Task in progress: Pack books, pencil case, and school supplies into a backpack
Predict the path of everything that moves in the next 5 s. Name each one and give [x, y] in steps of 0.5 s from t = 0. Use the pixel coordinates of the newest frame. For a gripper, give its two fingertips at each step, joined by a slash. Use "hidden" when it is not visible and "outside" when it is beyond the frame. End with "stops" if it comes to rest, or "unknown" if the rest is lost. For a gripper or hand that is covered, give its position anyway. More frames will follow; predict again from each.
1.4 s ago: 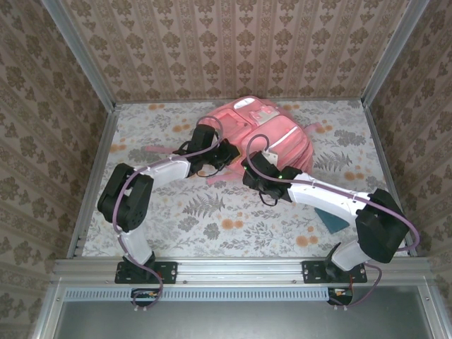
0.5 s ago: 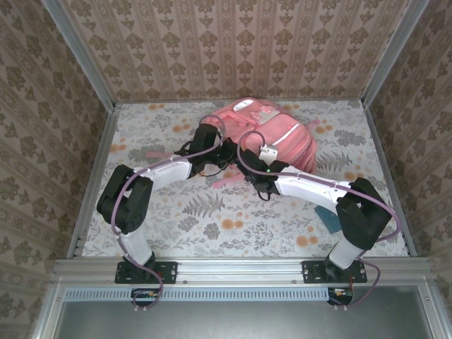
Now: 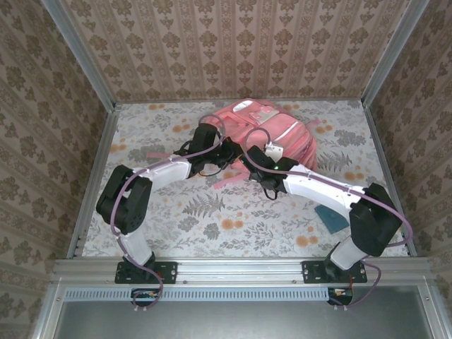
pink backpack: [261, 139] [258, 141] [255, 143] [252, 142] [247, 140] [238, 149] [232, 152] [232, 152] [232, 152] [230, 152] [221, 151]
robot's left gripper: [244, 151]/[244, 151] [240, 153]/[241, 152] [233, 153]/[233, 153] [231, 154]/[231, 153] [224, 151]/[224, 151] [197, 150]/[205, 142] [185, 176]/[192, 166] [200, 175]/[204, 167] [204, 172]/[204, 172] [197, 171]/[197, 171] [193, 169]/[193, 169]
robot's right gripper: [265, 167]/[265, 167] [285, 168]/[285, 168] [271, 174]/[282, 173] [269, 176]/[276, 175] [278, 162]/[278, 162] [250, 172]/[250, 172] [215, 179]/[215, 179] [212, 179]/[212, 179] [221, 180]/[222, 180] [260, 171]/[260, 171] [259, 155]/[259, 155]

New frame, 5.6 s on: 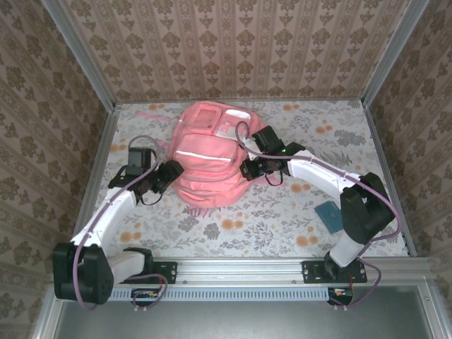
pink backpack: [215, 153] [218, 155] [218, 155] [227, 157] [237, 160] stops
robot's left gripper: [171, 180]/[181, 170] [191, 184]/[198, 174] [196, 181]/[196, 181] [193, 184]/[201, 175] [187, 169]/[200, 161] [213, 152]/[220, 149] [242, 145]/[244, 145] [242, 145]/[244, 144] [242, 144]/[243, 143] [243, 144]/[243, 144] [239, 143]/[248, 139]
robot's right gripper: [241, 169]/[241, 169] [225, 176]/[225, 176] [230, 175]/[230, 175] [252, 161]/[252, 161] [258, 151]/[277, 149] [244, 157]/[262, 153] [248, 166]/[263, 161] [253, 172]/[263, 168] [251, 173]/[257, 169] [243, 181]/[245, 180] [259, 162]/[273, 162]

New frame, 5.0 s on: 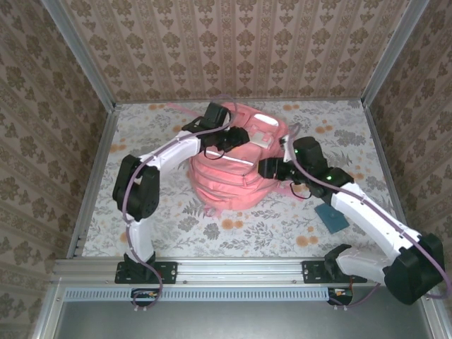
robot's left gripper: [240, 143]/[248, 139] [226, 169]/[238, 166] [240, 181]/[248, 179] [244, 181]/[244, 181] [221, 177]/[221, 177] [205, 163]/[205, 163] [216, 169]/[216, 169] [229, 179]/[229, 179] [217, 173]/[218, 173] [188, 164]/[210, 165] [181, 163]/[206, 164]
robot's right gripper: [259, 162]/[273, 162] [251, 163]/[259, 170] [250, 161]/[254, 166] [250, 165]/[251, 166] [257, 165]/[257, 165] [266, 151]/[266, 151] [267, 140]/[280, 145] [253, 162]/[260, 169] [254, 162]/[257, 164] [289, 176]/[309, 186] [311, 198]/[332, 212]

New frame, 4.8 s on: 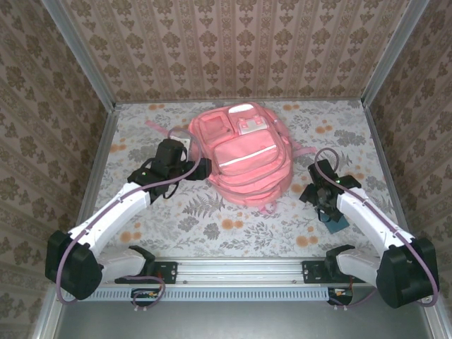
teal wallet: [332, 217] [323, 207] [313, 197] [304, 194] [296, 194] [297, 191] [301, 186] [306, 181] [299, 179] [286, 173] [264, 164]
robot's left gripper: [182, 161]/[206, 162] [181, 164]/[205, 164] [183, 165]/[207, 165] [183, 165]/[208, 166] [185, 166]/[209, 166] [186, 166]/[210, 167] [212, 156]/[235, 163] [244, 158]/[258, 176] [248, 159]/[253, 166] [245, 153]/[247, 155] [246, 148]/[247, 148]
robot's right gripper: [310, 197]/[331, 210] [298, 190]/[315, 203] [299, 170]/[320, 182] [294, 188]/[315, 199] [300, 190]/[314, 198] [303, 186]/[306, 189] [313, 183]/[314, 183] [317, 175]/[318, 176] [316, 175]/[317, 175] [301, 168]/[301, 168] [276, 159]/[276, 159]

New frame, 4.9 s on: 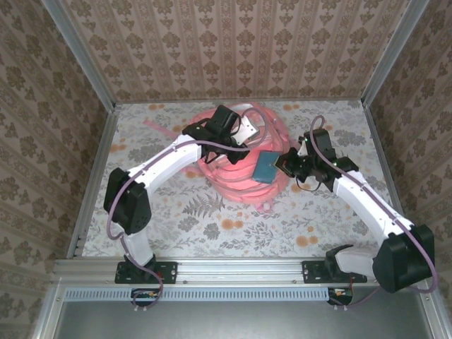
pink backpack: [242, 152] [246, 152] [254, 156] [267, 161] [269, 162] [266, 157] [254, 152] [256, 152] [260, 151] stops
teal wallet: [266, 167] [254, 155] hidden hidden hidden hidden hidden hidden hidden hidden hidden
robot's left gripper: [246, 150]/[247, 151] [251, 146]/[251, 146] [255, 141]/[255, 141] [247, 136]/[259, 139] [236, 154]/[247, 152] [245, 153]/[245, 153] [228, 156]/[228, 156] [237, 158]/[237, 158] [241, 160]/[241, 160] stops
robot's right gripper: [277, 161]/[277, 162] [265, 147]/[266, 148] [264, 142]/[268, 152] [284, 161]/[290, 169] [298, 176]/[303, 181] [299, 175]/[305, 179] [286, 153]/[294, 157] [281, 165]/[295, 168] [247, 183]/[257, 183] [250, 179]/[257, 180] [256, 176]/[259, 176]

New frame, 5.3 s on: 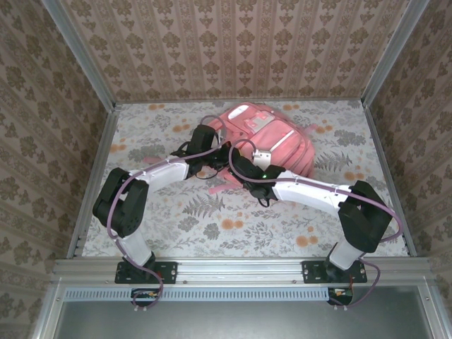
pink backpack: [261, 147] [258, 147] [254, 146] [245, 149] [237, 151] [237, 151] [237, 151] [234, 157] [226, 161] stops
robot's left gripper: [243, 156]/[243, 156] [243, 155]/[243, 155] [242, 155]/[242, 155] [214, 153]/[220, 148] [207, 171]/[212, 161] [216, 165]/[219, 159] [218, 164]/[218, 164] [199, 159]/[201, 157] [177, 170]/[183, 159] [191, 168]/[193, 164] [193, 167]/[193, 166]
robot's right gripper: [253, 173]/[262, 174] [266, 170]/[268, 171] [276, 165]/[277, 165] [247, 174]/[248, 174] [224, 172]/[225, 172] [222, 173]/[223, 173] [249, 167]/[249, 167] [244, 169]/[245, 168] [200, 180]/[201, 180] [201, 184]/[201, 184] [238, 173]/[238, 173]

